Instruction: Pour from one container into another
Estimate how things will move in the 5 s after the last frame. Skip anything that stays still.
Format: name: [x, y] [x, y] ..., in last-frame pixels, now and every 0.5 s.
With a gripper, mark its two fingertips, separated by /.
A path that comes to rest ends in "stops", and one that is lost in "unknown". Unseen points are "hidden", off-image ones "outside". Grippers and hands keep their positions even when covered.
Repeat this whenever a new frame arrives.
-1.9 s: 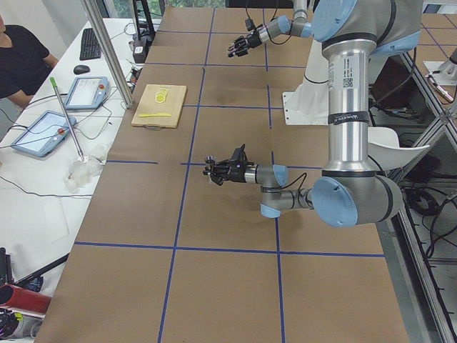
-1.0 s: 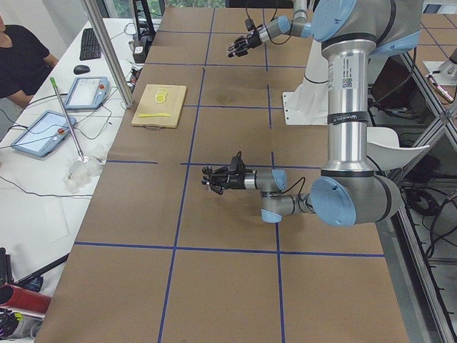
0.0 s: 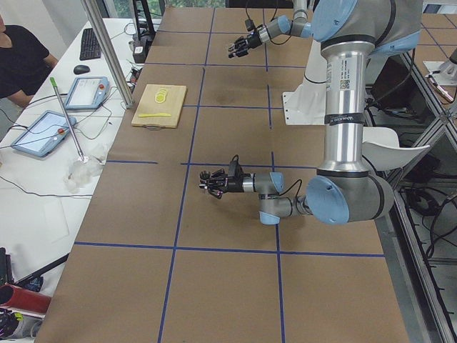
steel jigger: [205, 182] [207, 184] [208, 185] [208, 185] [209, 185] [210, 185] [212, 186] stops
robot's left gripper: [200, 187]/[201, 183] [202, 190]/[203, 186] [204, 189]/[205, 186] [204, 189]/[206, 186] [205, 190]/[206, 186] [206, 190]/[207, 186] [206, 193]/[209, 184] [207, 198]/[212, 181] [208, 199]/[213, 182] [214, 199]/[220, 183] [223, 206]/[230, 188]

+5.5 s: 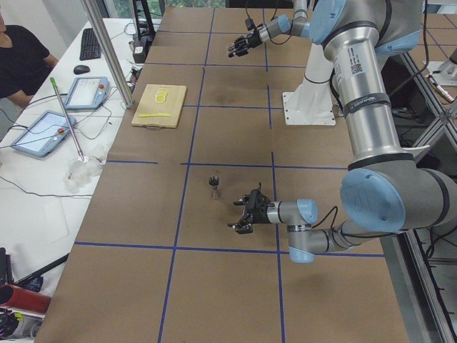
small clear glass: [231, 51] [231, 55] [230, 58] [230, 61] [230, 61] [231, 62] stops
robot's left gripper: [228, 224]/[233, 205] [209, 242]/[213, 220] [173, 242]/[179, 221] [154, 237]/[160, 216] [151, 232]/[158, 211] [150, 230]/[157, 209] [150, 229]/[157, 207] [152, 229]/[159, 207] [156, 230]/[163, 208] [163, 231]/[168, 208] [160, 228]/[167, 206]
robot's right gripper: [228, 55]/[227, 51] [227, 55]/[227, 50] [227, 59]/[227, 54] [226, 65]/[226, 61] [226, 65]/[226, 60] [228, 67]/[228, 62] stops

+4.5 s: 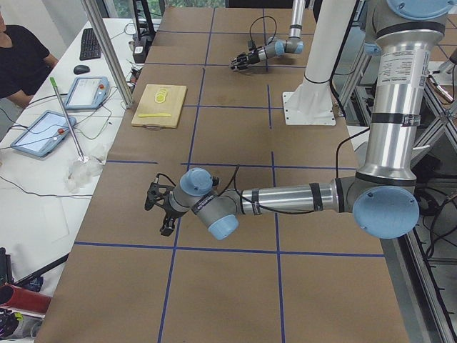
robot's left gripper: [162, 231]/[168, 208] [161, 229]/[167, 206] [157, 227]/[166, 205] [164, 225]/[172, 202] [166, 224]/[174, 201] [166, 224]/[173, 201] [166, 225]/[173, 202] [168, 230]/[175, 207] [170, 232]/[176, 208] [170, 230]/[177, 206] [176, 231]/[182, 206]
robot's right gripper: [230, 68]/[230, 64] [231, 68]/[230, 64] [231, 69]/[231, 64] [232, 69]/[232, 63] [234, 69]/[234, 61] [239, 64]/[237, 57] [241, 52]/[240, 46] [240, 44]/[238, 38] [226, 37]/[225, 31] [208, 22]/[206, 15] [209, 7]/[206, 0]

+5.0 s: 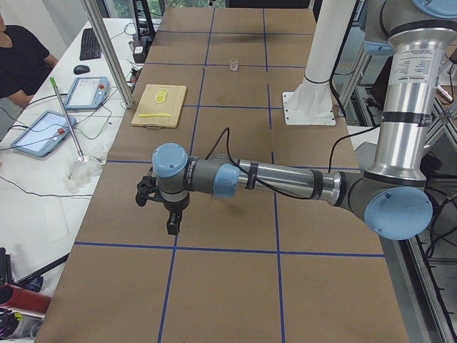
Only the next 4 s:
robot's left gripper: [176, 231]/[183, 207] [180, 234]/[186, 210] [189, 232]/[192, 207] [189, 222]/[195, 198] [191, 229]/[197, 205] [190, 239]/[197, 214] [197, 244]/[202, 219] [202, 244]/[207, 219] [202, 244]/[208, 219]
robot's right gripper: [210, 7]/[207, 0] [222, 7]/[217, 2] [225, 9]/[221, 4] stops

